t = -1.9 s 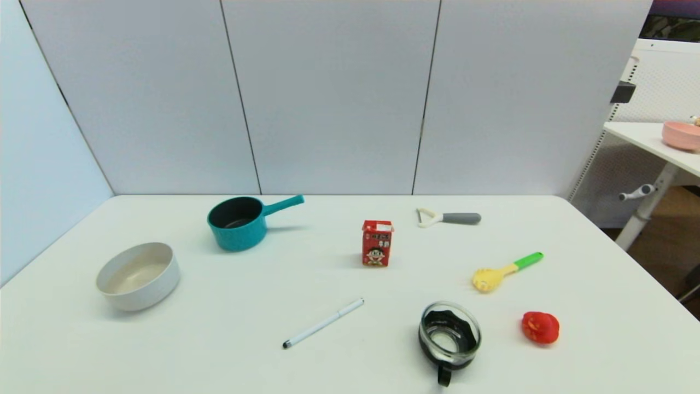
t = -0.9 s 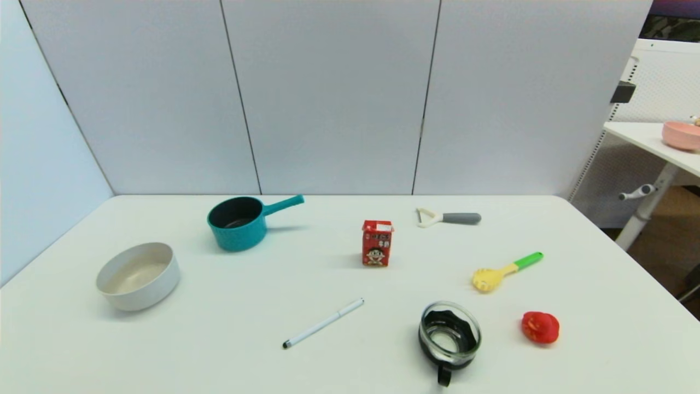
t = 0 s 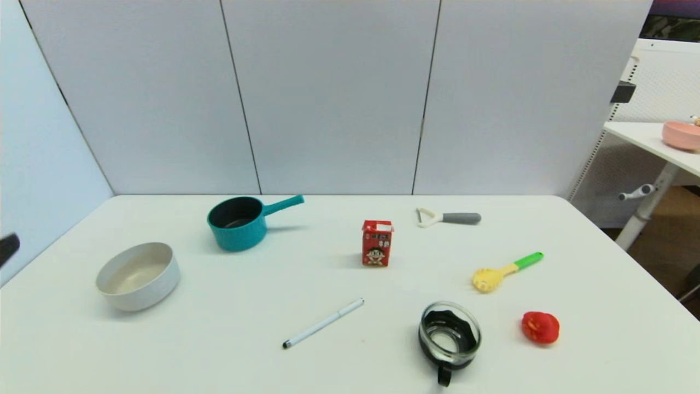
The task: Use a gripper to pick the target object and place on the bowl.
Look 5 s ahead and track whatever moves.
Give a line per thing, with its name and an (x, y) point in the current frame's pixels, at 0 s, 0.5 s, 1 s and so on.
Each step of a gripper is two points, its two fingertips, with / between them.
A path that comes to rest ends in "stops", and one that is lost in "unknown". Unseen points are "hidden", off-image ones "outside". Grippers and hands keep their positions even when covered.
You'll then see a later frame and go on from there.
teal saucepan: (243, 221) (243, 221) (243, 221) (243, 221) (243, 221) (243, 221) (242, 221) (238, 222) (233, 222) (201, 200) (160, 171)
robot's left gripper: outside/(21, 243) (66, 98)/(138, 107) (194, 148)/(235, 164) (231, 196)/(264, 214) (234, 212)/(267, 230) (239, 224)/(271, 242) (246, 227)/(276, 245) (249, 224)/(279, 241) (256, 236)/(268, 244) (255, 231)/(258, 232) (218, 190)/(221, 192)

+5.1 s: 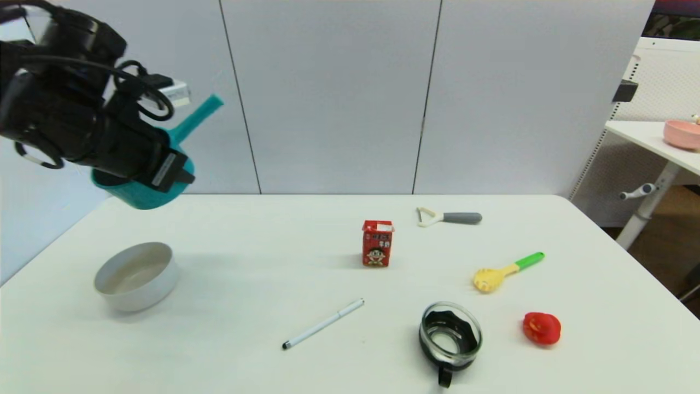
teal saucepan: (149, 163) (83, 192) (110, 218) (127, 219) (136, 235) (142, 248) stops
robot's left gripper: (191, 181)/(194, 182) (137, 211)/(141, 212) (160, 220)/(163, 221) (169, 226)/(173, 227) (169, 241)/(173, 242) (157, 238)/(185, 244) (133, 179)/(179, 188) (25, 71)/(100, 83) outside/(1, 160) outside/(11, 357) outside

